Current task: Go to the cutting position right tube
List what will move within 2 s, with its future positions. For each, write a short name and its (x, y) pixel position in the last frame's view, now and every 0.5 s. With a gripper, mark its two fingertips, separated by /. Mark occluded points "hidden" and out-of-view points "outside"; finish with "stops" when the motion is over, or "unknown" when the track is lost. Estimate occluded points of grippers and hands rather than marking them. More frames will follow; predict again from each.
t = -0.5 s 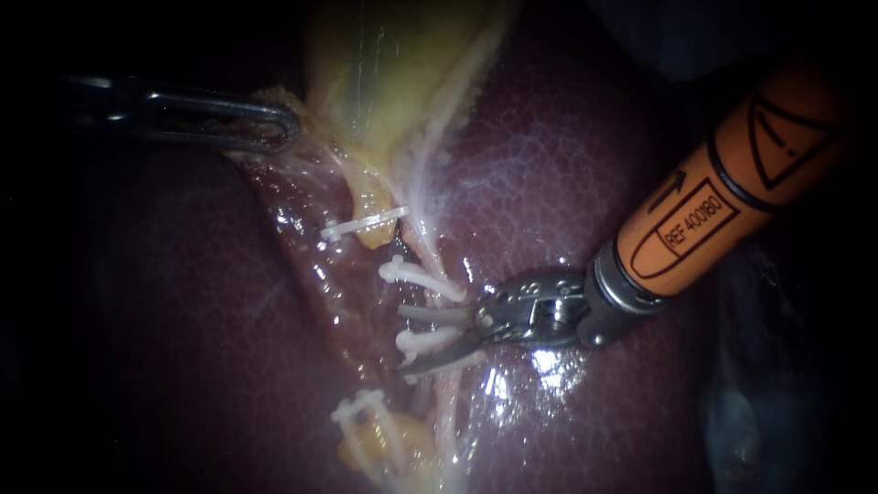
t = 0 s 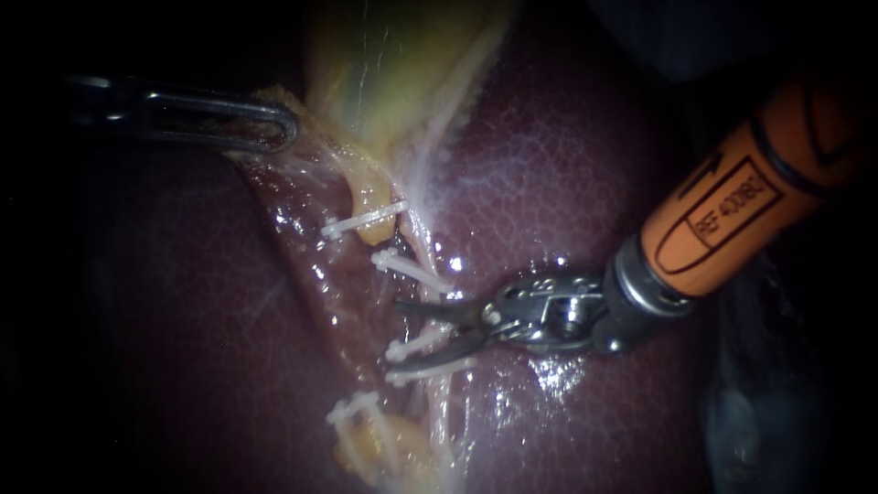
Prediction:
pale tube with white clips: (439, 322) (432, 322) (424, 322) (413, 322) (414, 322)
right gripper: (391, 306)/(388, 369) (405, 304)/(401, 362) (418, 301)/(413, 354) (399, 300)/(394, 346) (360, 295)/(375, 338)

